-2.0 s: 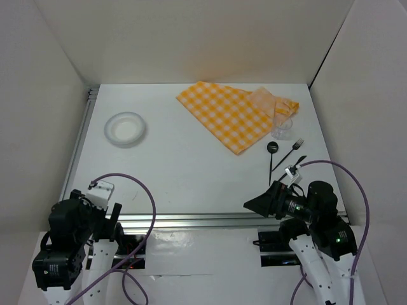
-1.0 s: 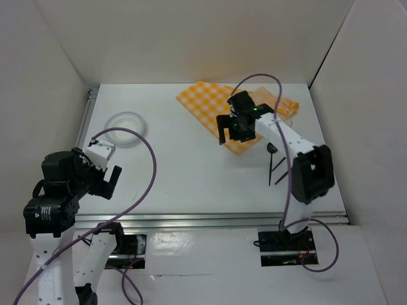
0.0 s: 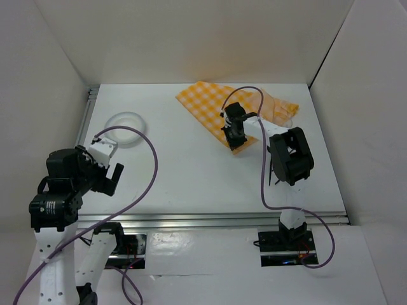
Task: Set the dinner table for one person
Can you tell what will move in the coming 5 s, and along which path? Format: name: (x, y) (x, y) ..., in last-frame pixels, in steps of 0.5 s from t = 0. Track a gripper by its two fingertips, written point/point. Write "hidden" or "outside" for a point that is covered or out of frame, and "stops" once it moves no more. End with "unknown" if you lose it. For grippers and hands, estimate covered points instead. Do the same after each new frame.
yellow checkered cloth: (234, 114) (206, 125) (185, 174) (188, 179) (181, 177) (165, 170) (181, 174) (179, 180) (196, 163) (202, 158) (204, 156)
robot's left gripper: (94, 165)/(118, 176) (90, 167)/(115, 177) (94, 160)/(116, 177) (117, 168)/(124, 191) (120, 177)/(124, 193) (107, 143)/(107, 143) (100, 161)/(100, 161) (118, 133)/(118, 133) (148, 123)/(148, 123) (149, 99)/(165, 110) (156, 137)/(167, 148)
robot's right gripper: (231, 149)/(231, 149) (188, 125)/(188, 125) (205, 150)/(205, 150) (210, 159)/(210, 159) (211, 157)/(211, 157) (219, 136)/(219, 136) (245, 145)/(245, 145) (235, 127)/(235, 127) (238, 114)/(238, 114) (242, 97)/(256, 99) (236, 135)/(236, 135)

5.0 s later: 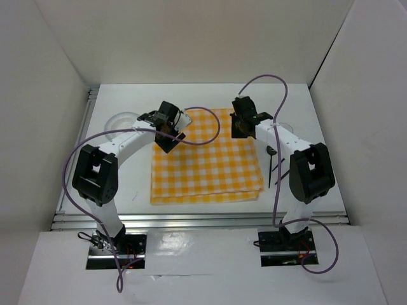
white plate: (125, 128) (125, 128) (125, 128) (125, 128) (125, 128) (125, 128) (125, 128) (131, 129) (143, 126) (198, 154) (198, 157)
robot's left gripper: (156, 137)/(167, 149) (150, 155)/(161, 166) (149, 153)/(160, 163) (127, 125)/(147, 129) (96, 132)/(110, 124) (103, 143)/(113, 134) (116, 138)/(117, 137) (121, 136)/(121, 136) (132, 126)/(132, 126) (189, 150)/(189, 150) (187, 153)/(187, 153)
robot's right gripper: (236, 135)/(236, 135) (240, 161)/(240, 161) (238, 161)/(238, 161) (228, 148)/(241, 152) (216, 142)/(230, 146) (215, 145)/(229, 147) (214, 147)/(228, 149) (214, 148)/(228, 150) (224, 147)/(238, 152) (244, 144)/(258, 152) (245, 148)/(260, 157)

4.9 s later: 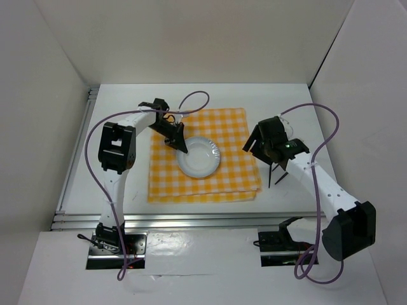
black spoon: (272, 161) (272, 161) (272, 161) (272, 161) (271, 163) (271, 163) (269, 162) (257, 151) (242, 139) (228, 153) (226, 154)
robot's left gripper: (187, 153)/(187, 153) (182, 148)/(188, 149) (147, 130)/(158, 132) (146, 148)/(157, 151) (144, 148)/(154, 153) (144, 145)/(155, 150) (145, 147)/(155, 151) (145, 147)/(155, 152) (144, 149)/(155, 153) stops
robot's right gripper: (245, 148)/(259, 156) (248, 156)/(263, 164) (256, 162)/(270, 170) (259, 167)/(273, 174) (266, 169)/(276, 174) (266, 170)/(272, 172) (268, 171)/(268, 171) (259, 158)/(259, 158) (242, 146)/(242, 146) (228, 160)/(228, 160) (222, 162)/(228, 163)

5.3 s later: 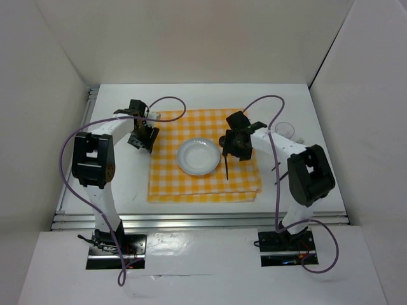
black knife: (291, 169) (291, 169) (291, 169) (292, 169) (291, 148) (241, 149) (238, 155) stops
robot's left gripper: (140, 148)/(151, 152) (140, 144)/(151, 148) (139, 145)/(150, 149) (134, 146)/(145, 151) (126, 145)/(138, 148) (125, 147)/(137, 150) (124, 147)/(136, 151) stops
robot's right gripper: (227, 156)/(240, 159) (281, 160)/(292, 172) (284, 170)/(292, 179) (288, 175)/(288, 175) (302, 156)/(302, 156) (241, 150)/(241, 150) (239, 159)/(239, 159) (239, 162)/(239, 162) (237, 155)/(243, 155) (281, 143)/(293, 154) (284, 157)/(293, 166)

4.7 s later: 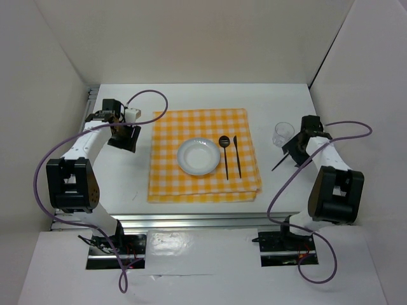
black fork: (288, 154) (290, 155) (291, 156) (280, 152) (204, 135) (177, 144) (175, 147) (174, 151) (173, 154) stops
robot's left gripper: (122, 148)/(135, 151) (122, 148)/(134, 152) (121, 149)/(134, 152) (133, 135)/(144, 140) (172, 141)/(179, 148) (171, 153)/(179, 158) (165, 151)/(174, 156) (166, 155)/(173, 159) (170, 159)/(172, 160) (173, 163)/(174, 163) (169, 160)/(169, 160)
robot's right gripper: (286, 154)/(296, 165) (284, 157)/(292, 164) (290, 158)/(290, 158) (286, 146)/(286, 146) (202, 131)/(202, 131) (178, 140)/(178, 140) (176, 143)/(176, 143) (174, 148)/(174, 148) (172, 150)/(172, 150) (174, 153)/(174, 153) (169, 151)/(170, 151)

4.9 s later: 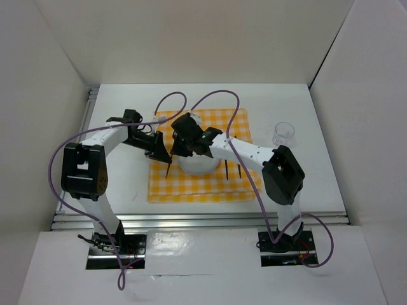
clear drinking glass: (283, 134) (283, 134) (283, 134) (283, 134) (283, 134) (283, 134) (283, 134) (283, 134) (283, 134) (279, 130) (240, 102)
robot's left gripper: (171, 162)/(171, 162) (164, 162)/(164, 162) (163, 164)/(163, 164) (165, 166)/(165, 166) (166, 166)/(166, 166) (165, 169)/(167, 166) (158, 153)/(160, 151) (144, 146)/(148, 147) (138, 156)/(142, 156) stops
robot's right gripper: (172, 152)/(172, 152) (166, 149)/(171, 151) (174, 145)/(179, 146) (185, 143)/(190, 145) (187, 142)/(193, 144) (190, 141)/(195, 143) (215, 130)/(228, 135) (302, 118)/(316, 129) (294, 131)/(304, 138) (294, 137)/(294, 137) (251, 99)/(252, 99)

